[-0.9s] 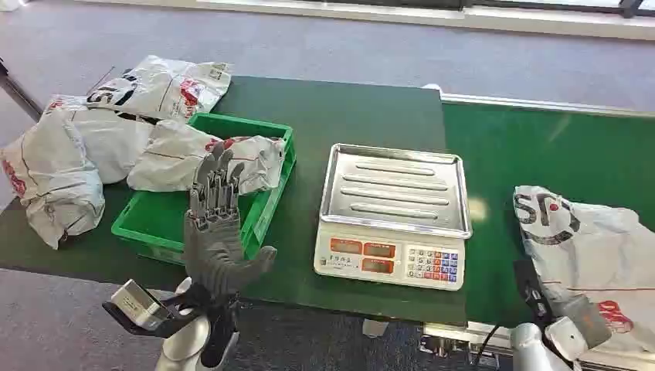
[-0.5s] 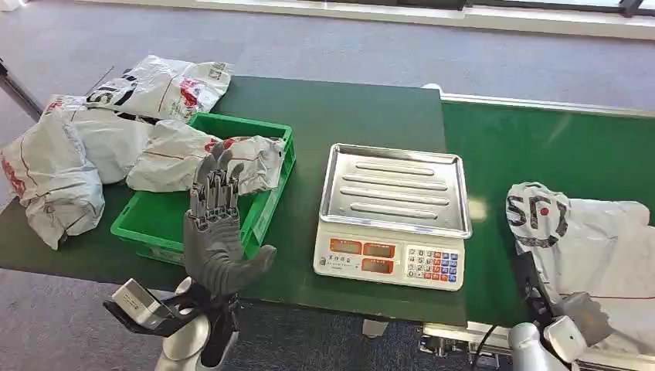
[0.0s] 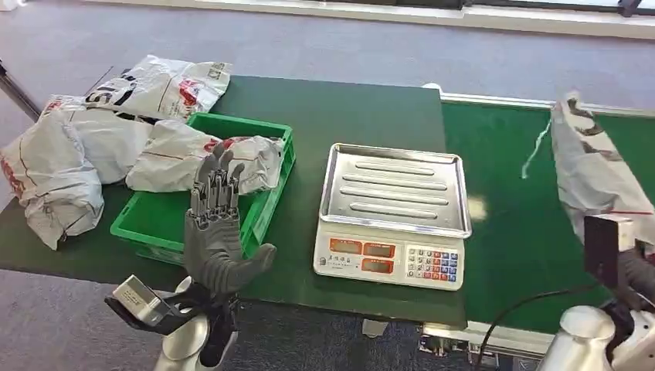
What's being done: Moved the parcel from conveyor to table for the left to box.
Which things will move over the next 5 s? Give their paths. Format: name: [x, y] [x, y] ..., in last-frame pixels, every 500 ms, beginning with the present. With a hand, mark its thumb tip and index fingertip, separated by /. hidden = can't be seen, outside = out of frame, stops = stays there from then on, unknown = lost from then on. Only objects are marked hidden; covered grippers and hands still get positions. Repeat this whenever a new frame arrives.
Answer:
white plastic parcel with red and black print: [612, 195] [653, 133] [607, 137] [394, 159] [339, 166] [319, 170] [315, 180] [321, 181] [318, 193] [314, 205] [312, 213]
left robot hand: [271, 247]/[242, 165] [274, 248]/[247, 167] [277, 251]/[251, 169] [287, 252]/[262, 167] [290, 250]/[264, 165] [289, 249]/[263, 165] [291, 249]/[267, 162] [327, 224]/[301, 150] [320, 227]/[316, 178] [312, 230]/[331, 206] [307, 232]/[336, 224]
right robot hand: [637, 246]/[653, 236] [653, 207]/[653, 192] [592, 190]/[604, 170] [402, 185]/[415, 160] [339, 196]/[341, 157] [296, 195]/[308, 138] [403, 155]/[349, 109] [471, 181]/[428, 91] [478, 203]/[467, 111] [486, 225]/[506, 131] [489, 237]/[527, 144]

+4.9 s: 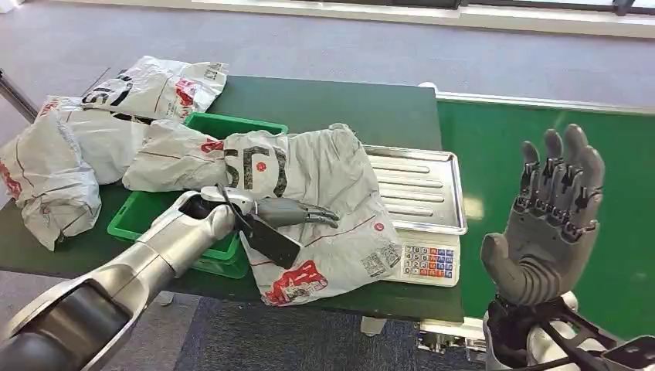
white plastic parcel with red and black print: [312, 212] [311, 216] [311, 218] [311, 218] [311, 220] [311, 221] [309, 223] [305, 223] [284, 189] [249, 130] [194, 139]
left robot hand: [306, 233]/[338, 224] [310, 229]/[327, 224] [314, 224]/[322, 221] [317, 218]/[327, 213] [310, 209]/[334, 195] [303, 206]/[336, 187] [302, 209]/[324, 192] [300, 205]/[313, 192] [281, 169]/[290, 154] [247, 114]/[255, 93] [195, 123]/[191, 99]
right robot hand: [490, 237]/[528, 143] [486, 240]/[522, 148] [485, 242]/[520, 152] [486, 243]/[522, 154] [488, 242]/[525, 154] [489, 242]/[526, 153] [490, 242]/[527, 153] [490, 242]/[527, 153] [495, 249]/[534, 158] [503, 260]/[545, 167] [507, 258]/[551, 167]

